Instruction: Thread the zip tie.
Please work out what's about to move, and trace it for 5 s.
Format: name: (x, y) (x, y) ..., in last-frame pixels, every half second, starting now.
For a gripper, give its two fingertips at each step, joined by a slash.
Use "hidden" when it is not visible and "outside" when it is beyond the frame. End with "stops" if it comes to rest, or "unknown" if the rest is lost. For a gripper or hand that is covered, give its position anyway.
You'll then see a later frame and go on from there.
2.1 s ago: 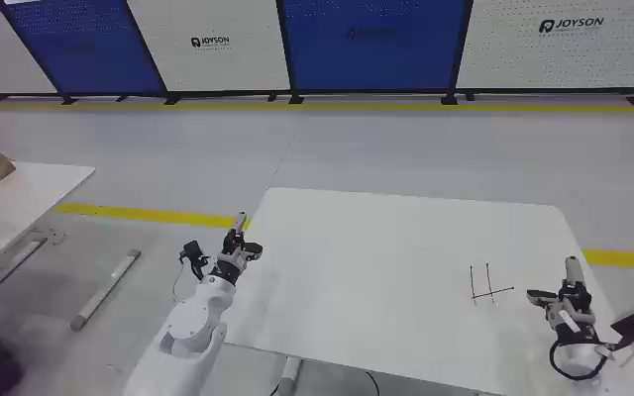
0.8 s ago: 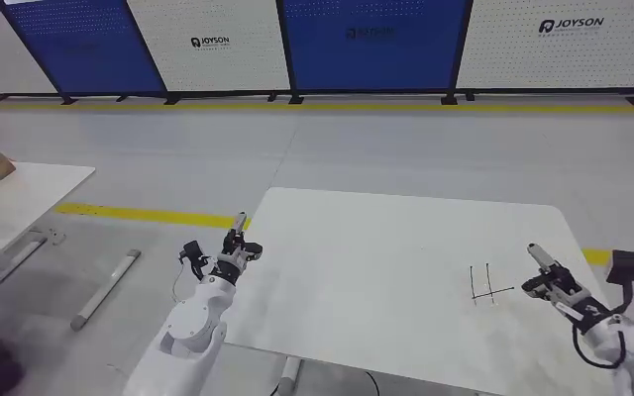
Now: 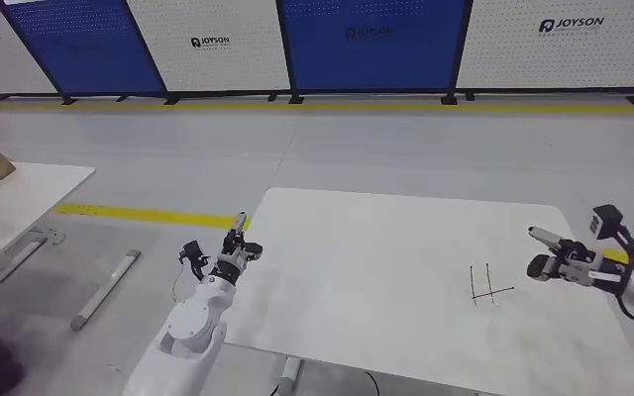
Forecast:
robot's right gripper: (531, 229)/(527, 266) (502, 252)/(521, 284) (502, 253)/(520, 285) (525, 261)/(537, 284) (506, 272)/(524, 296) (495, 267)/(518, 293) (493, 267)/(517, 294) (497, 268)/(522, 298) (498, 273)/(514, 294) (500, 274)/(514, 294) (501, 277)/(510, 291)

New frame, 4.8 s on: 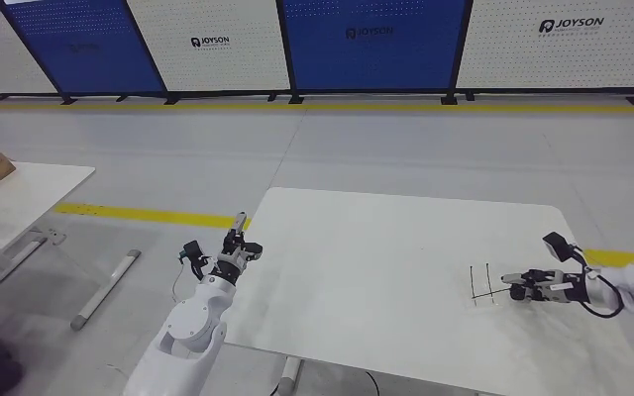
black zip tie: (493, 293) (492, 292) (499, 287) (496, 284) (472, 275) (443, 267) (432, 264) (425, 255) (413, 246) (398, 241) (389, 238)
robot's left gripper: (255, 245)/(242, 211) (255, 245)/(242, 211) (255, 245)/(242, 211) (255, 245)/(242, 211) (255, 245)/(242, 211) (255, 245)/(242, 211) (277, 241)/(273, 211) (315, 256)/(323, 228) (352, 271)/(354, 240) (355, 274)/(359, 243) (369, 268)/(374, 238)
robot's right gripper: (500, 277)/(510, 292) (505, 284)/(505, 285) (509, 283)/(510, 283) (503, 272)/(503, 273) (493, 276)/(493, 276) (446, 256)/(446, 256) (447, 256)/(447, 256) (446, 254)/(446, 254) (424, 240)/(424, 240) (419, 238)/(418, 238) (401, 234)/(401, 234)

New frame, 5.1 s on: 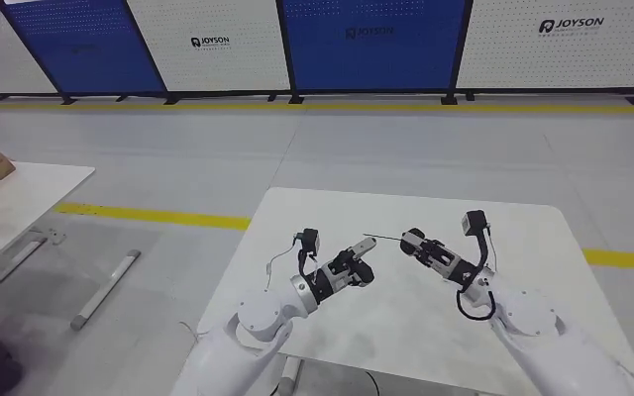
black zip tie: (387, 238) (387, 238) (382, 241) (378, 244) (378, 245) (377, 244) (377, 245) (378, 245) (378, 245) (378, 245) (372, 244)
robot's left gripper: (369, 268)/(374, 238) (369, 251)/(381, 221) (368, 253)/(381, 224) (369, 253)/(380, 225) (379, 242)/(382, 235) (380, 239)/(380, 238) (382, 243)/(383, 241) (369, 255)/(382, 232) (373, 252)/(383, 234) (380, 242)/(380, 241) (380, 241)/(380, 241)
robot's right gripper: (401, 234)/(401, 234) (401, 234)/(401, 234) (392, 240)/(392, 240) (392, 240)/(392, 240) (392, 240)/(392, 240) (392, 240)/(392, 240) (392, 240)/(392, 240) (392, 240)/(392, 240) (392, 240)/(392, 240) (392, 240)/(392, 240) (392, 238)/(393, 245)

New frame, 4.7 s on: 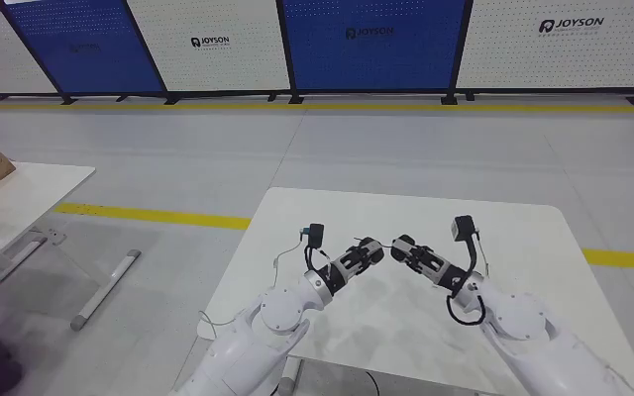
black zip tie: (377, 245) (369, 243) (360, 242) (352, 237) (343, 232) (348, 241) (352, 236) (346, 231) (351, 237) (365, 246) (372, 259)
robot's left gripper: (381, 242)/(381, 241) (375, 239)/(375, 239) (363, 239)/(363, 239) (358, 225)/(358, 225) (337, 220)/(337, 220) (358, 241)/(358, 241) (362, 244)/(362, 244) (352, 226)/(352, 225) (347, 229)/(346, 229) (373, 247)/(373, 247) (377, 258)/(377, 258)
robot's right gripper: (392, 241)/(392, 241) (408, 231)/(407, 249) (451, 228)/(438, 254) stops

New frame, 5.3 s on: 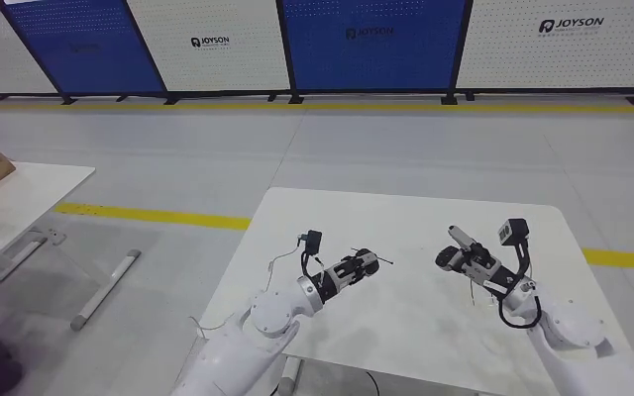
robot's right gripper: (451, 228)/(438, 254) (451, 228)/(438, 254) (451, 228)/(438, 254) (446, 224)/(444, 245) (453, 221)/(477, 245) (453, 227)/(481, 243) (458, 256)/(503, 263) (452, 252)/(500, 261) (453, 283)/(503, 269) (451, 286)/(498, 272) (455, 286)/(500, 277)

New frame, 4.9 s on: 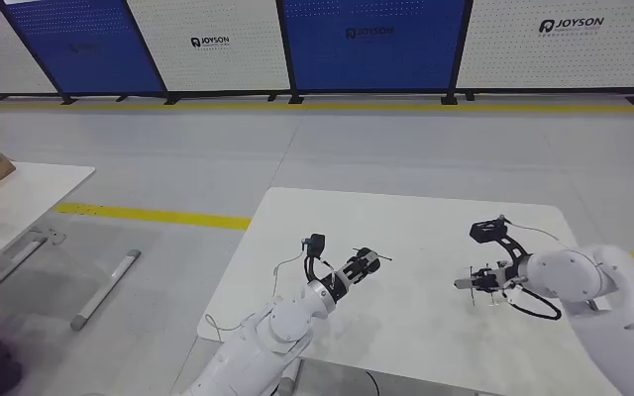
black zip tie: (473, 285) (473, 285) (473, 285) (473, 285) (473, 285) (473, 285) (471, 285) (471, 280) (479, 267) (476, 259) (467, 256)
robot's right gripper: (454, 285)/(501, 275) (462, 284)/(491, 281) (464, 283)/(486, 282) (463, 285)/(484, 284) (462, 287)/(480, 286) (459, 289)/(479, 289) (468, 290)/(469, 290) (467, 288)/(468, 288) (477, 263)/(477, 263) (477, 263)/(477, 263) (447, 251)/(447, 251)

